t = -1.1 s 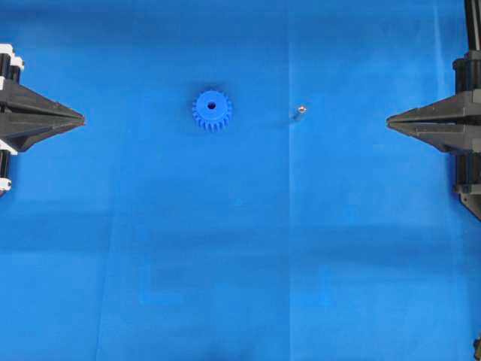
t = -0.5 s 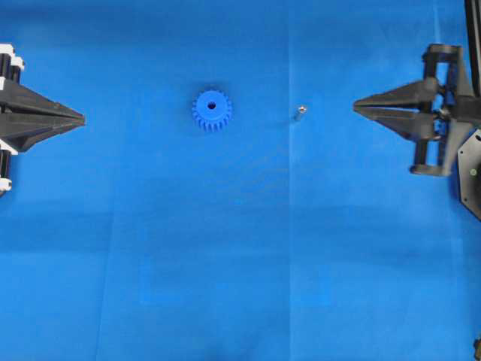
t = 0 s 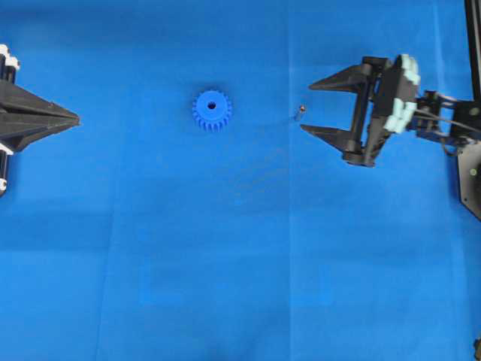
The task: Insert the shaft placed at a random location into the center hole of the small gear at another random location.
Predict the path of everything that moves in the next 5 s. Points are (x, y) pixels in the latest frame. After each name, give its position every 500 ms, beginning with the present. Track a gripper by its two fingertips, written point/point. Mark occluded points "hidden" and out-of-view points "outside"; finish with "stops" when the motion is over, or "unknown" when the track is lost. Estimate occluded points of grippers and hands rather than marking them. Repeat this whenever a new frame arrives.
small metal shaft: (300, 113) (300, 113) (301, 111) (305, 103) (291, 95) (244, 87) (214, 88) (210, 93) (206, 93) (207, 84) (207, 89)
robot's right gripper: (300, 123)/(311, 84) (289, 120)/(302, 88) (297, 108)/(299, 104) (300, 100)/(302, 95) (293, 93)/(295, 88) (225, 82)/(227, 77) (203, 85)/(205, 79) (200, 92)/(201, 87) (199, 95)/(201, 90) (199, 80)/(201, 75) (198, 87)/(200, 81)

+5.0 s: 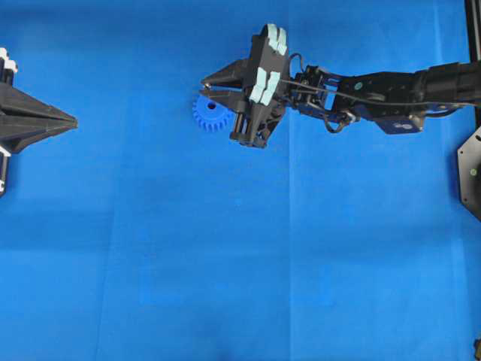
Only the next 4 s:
small metal shaft: (207, 89) (207, 92) (212, 88) (216, 84) (212, 95) (212, 100) (213, 103) stops
robot's right gripper: (198, 87)/(200, 82) (199, 92)/(202, 87) (204, 81)/(206, 76) (205, 81)/(207, 76) (202, 93)/(204, 88) (203, 96)/(206, 92) (204, 100)/(206, 96) (196, 116)/(214, 79) (195, 104)/(212, 69)

